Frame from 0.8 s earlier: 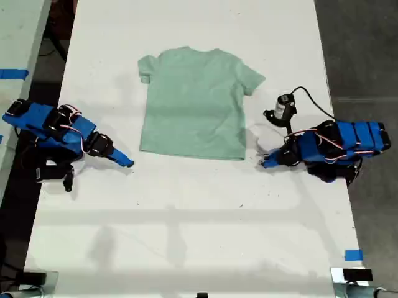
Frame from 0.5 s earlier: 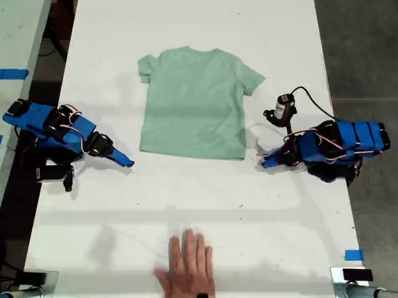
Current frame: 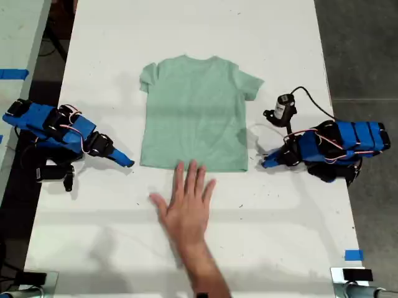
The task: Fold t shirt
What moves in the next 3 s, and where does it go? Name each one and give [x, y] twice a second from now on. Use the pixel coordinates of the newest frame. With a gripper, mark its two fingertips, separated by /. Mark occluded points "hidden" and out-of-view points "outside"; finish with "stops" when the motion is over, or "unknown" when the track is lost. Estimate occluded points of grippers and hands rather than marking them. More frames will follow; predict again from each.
robot's left gripper: [129, 166]/[131, 166] [129, 166]/[131, 166] [129, 165]/[131, 166] [133, 159]/[134, 161] [136, 152]/[137, 152] [139, 138]/[140, 138] [139, 139]/[140, 140]
robot's right gripper: [267, 161]/[266, 163] [267, 161]/[266, 163] [267, 161]/[266, 163] [267, 155]/[265, 157] stops

